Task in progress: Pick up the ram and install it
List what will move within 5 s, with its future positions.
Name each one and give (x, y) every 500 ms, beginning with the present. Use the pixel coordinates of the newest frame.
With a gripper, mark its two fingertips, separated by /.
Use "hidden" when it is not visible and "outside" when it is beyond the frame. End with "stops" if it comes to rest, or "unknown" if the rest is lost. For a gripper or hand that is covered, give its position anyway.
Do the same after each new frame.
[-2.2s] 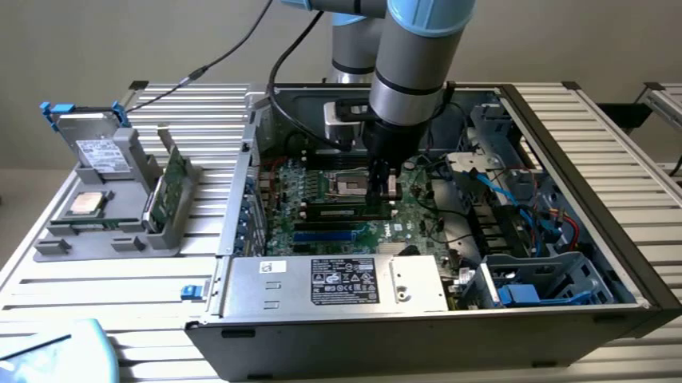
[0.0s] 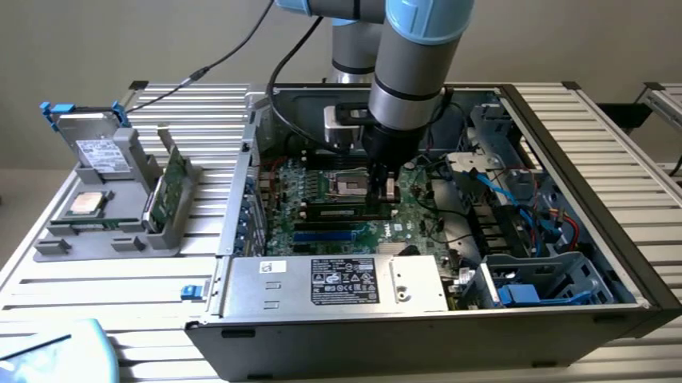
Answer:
gripper: (373, 203)/(373, 204) (373, 202)/(373, 202) (373, 201)/(373, 201) (373, 200)/(373, 201) (373, 201)/(373, 202) (373, 203)/(373, 203) (373, 204)/(373, 204) (373, 205)/(373, 205) (372, 203)/(372, 203) (368, 201)/(368, 201) (358, 200)/(358, 200)

